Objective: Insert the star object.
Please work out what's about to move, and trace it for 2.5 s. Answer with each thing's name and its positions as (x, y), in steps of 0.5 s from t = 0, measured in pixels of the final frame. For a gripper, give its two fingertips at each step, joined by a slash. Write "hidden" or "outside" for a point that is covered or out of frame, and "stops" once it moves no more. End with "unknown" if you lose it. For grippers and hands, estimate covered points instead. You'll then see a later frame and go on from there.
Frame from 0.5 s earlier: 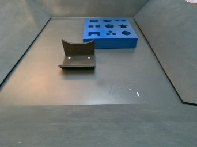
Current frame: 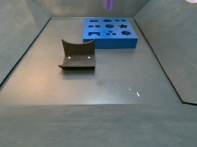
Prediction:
purple star peg: (109, 0) (121, 2) (125, 7) (128, 10) (124, 11) (123, 19)
robot gripper: outside outside outside (126, 2)/(135, 2) (121, 5)/(131, 4) (120, 13)/(129, 13)

